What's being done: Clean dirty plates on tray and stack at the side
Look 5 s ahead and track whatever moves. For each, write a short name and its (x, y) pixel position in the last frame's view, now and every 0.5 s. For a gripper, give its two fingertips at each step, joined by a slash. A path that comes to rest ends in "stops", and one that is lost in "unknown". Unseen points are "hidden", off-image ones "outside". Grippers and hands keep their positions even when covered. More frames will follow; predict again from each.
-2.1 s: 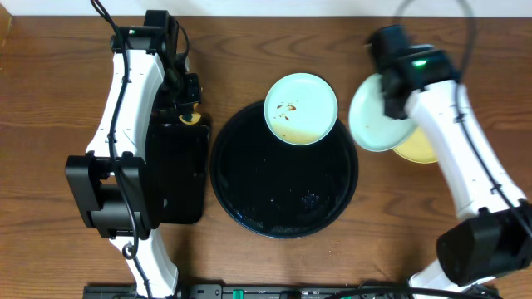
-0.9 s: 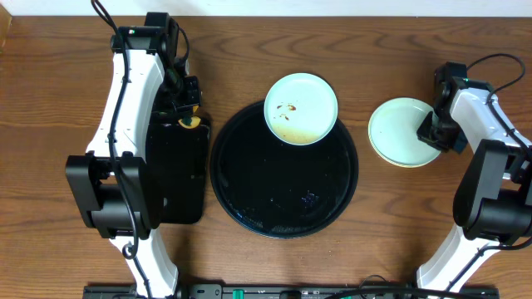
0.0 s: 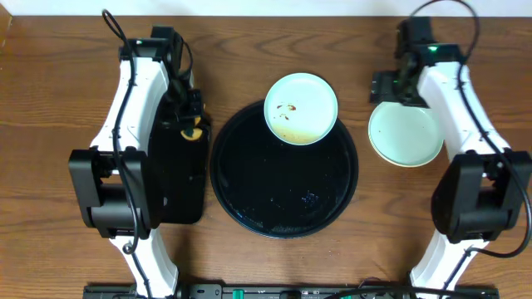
stained pale green plate: (301, 109) (292, 110) (288, 118) (285, 126) (282, 133) (284, 136) (285, 138) (283, 138) (268, 132) (258, 128) (258, 128)
yellow and green sponge: (191, 128) (192, 133) (216, 131) (241, 130) (263, 130) (275, 134) (293, 140) (290, 144) (255, 136) (235, 132) (235, 135)
round black tray: (284, 168) (284, 168) (284, 168) (284, 168) (284, 168) (284, 168) (284, 168) (283, 167) (277, 160) (272, 156) (272, 155)
robot's left gripper: (189, 131)/(191, 131) (189, 134)/(191, 134) (189, 134)/(191, 134) (195, 137)/(196, 136) (274, 138)/(275, 138) (275, 141)/(276, 141) (299, 147)/(300, 147) (286, 153)/(287, 152) (247, 143)/(249, 142) (229, 138)/(230, 138) (232, 140)/(234, 140)
robot's right gripper: (371, 97)/(410, 100) (321, 102)/(355, 100) (328, 97)/(332, 97) (314, 124)/(314, 124) (317, 127)/(317, 127) (318, 130)/(318, 130) (319, 132)/(319, 132) (321, 133)/(321, 133) (320, 134)/(320, 134) (311, 133)/(332, 128) (290, 131)/(317, 123)

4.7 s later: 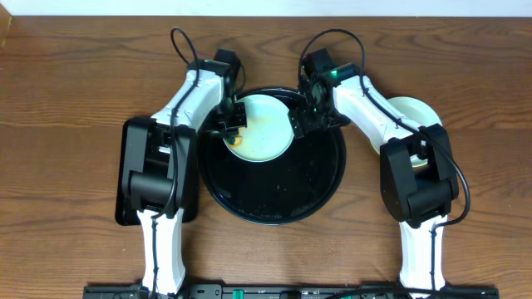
stained pale green plate: (258, 128) (258, 128) (255, 130) (253, 133) (251, 136) stops
yellow and green sponge: (234, 134) (236, 136) (236, 141) (237, 146) (258, 146) (266, 146) (267, 148) (269, 148) (264, 150) (247, 151) (231, 146)
robot's left gripper: (230, 139)/(232, 138) (233, 142)/(235, 142) (233, 146)/(235, 146) (232, 152)/(235, 152) (258, 142)/(267, 141) (258, 138)/(277, 135) (255, 153)/(278, 150) (255, 154)/(277, 152) (264, 153)/(265, 153) (238, 158)/(240, 158) (221, 148)/(222, 148)
robot's right gripper: (296, 132)/(328, 124) (278, 126)/(304, 121) (276, 128)/(289, 127) (287, 132)/(287, 132) (286, 134)/(286, 134) (287, 135)/(287, 135) stops

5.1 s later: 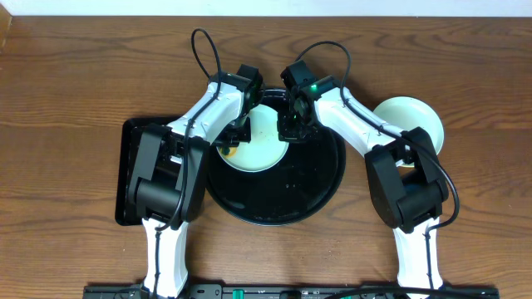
stained pale green plate: (253, 138) (252, 140) (251, 140) (251, 140) (240, 143) (263, 135) (304, 122) (311, 129) (306, 127) (296, 122) (297, 122)
yellow and green sponge: (229, 144) (240, 127) (226, 121) (179, 126) (171, 131) (171, 131) (172, 131) (172, 130) (177, 138) (183, 152) (183, 152)
robot's left gripper: (220, 145)/(222, 145) (234, 127)/(235, 127) (211, 122)/(212, 122) (169, 125)/(171, 125) (162, 129)/(164, 129) (162, 130)/(165, 130) (162, 127)/(166, 127) (162, 126)/(167, 126) (160, 125)/(169, 125) stops
robot's right gripper: (288, 139)/(288, 139) (287, 137)/(287, 137) (287, 136)/(287, 136) (273, 134)/(285, 136) (275, 134)/(275, 134) (300, 129)/(300, 129) (335, 116)/(335, 116) (326, 127)/(351, 128) (341, 140)/(365, 145) (328, 124)/(351, 130) (316, 117)/(337, 121)

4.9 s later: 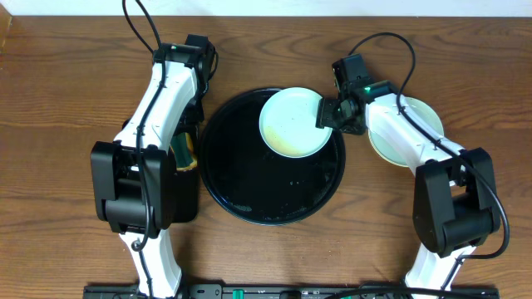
stained pale green plate: (296, 122) (299, 124) (304, 129) (305, 129) (305, 129) (300, 135) (292, 131) stops
round black tray: (272, 155) (272, 155) (272, 155) (272, 155) (272, 155) (268, 151) (261, 138) stops
robot's right gripper: (318, 119)/(342, 123) (309, 125)/(329, 128) (317, 116)/(339, 120) (334, 110)/(359, 115) (331, 113)/(354, 117) (328, 123)/(338, 125) (331, 118)/(333, 118) (329, 124)/(339, 126) (330, 113)/(345, 115) (300, 125)/(319, 124) (311, 121)/(330, 121)

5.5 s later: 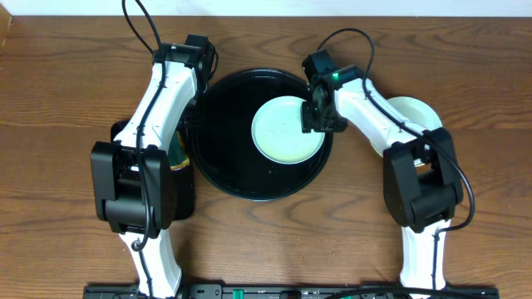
stained pale green plate: (288, 130) (282, 131) (278, 131) (264, 122) (258, 120) (261, 124) (263, 125) (264, 126) (265, 126) (259, 127) (272, 118)
robot's right gripper: (306, 128)/(325, 128) (310, 132)/(316, 132) (312, 128)/(312, 128) (298, 107)/(298, 107) (285, 109)/(285, 109) (319, 91)/(319, 91) (284, 118)/(321, 116) (264, 124)/(300, 120) (276, 131)/(312, 133) (281, 127)/(290, 129) (304, 123)/(304, 123)

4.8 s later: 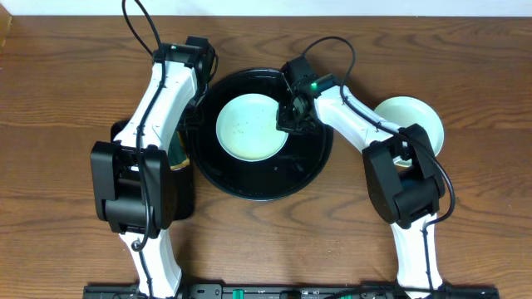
stained pale green plate: (253, 127) (300, 104) (307, 98) (312, 94) (323, 91) (344, 89) (373, 91) (393, 103) (396, 123) (401, 131) (407, 130)
robot's right gripper: (288, 128)/(288, 128) (334, 93)/(334, 93) (331, 87)/(331, 87) (332, 81)/(332, 81) (341, 70)/(341, 70) (343, 70)/(343, 70) (407, 74)/(407, 74) (440, 98)/(440, 98) (434, 128)/(434, 128) (451, 141)/(451, 141) (418, 126)/(459, 139)

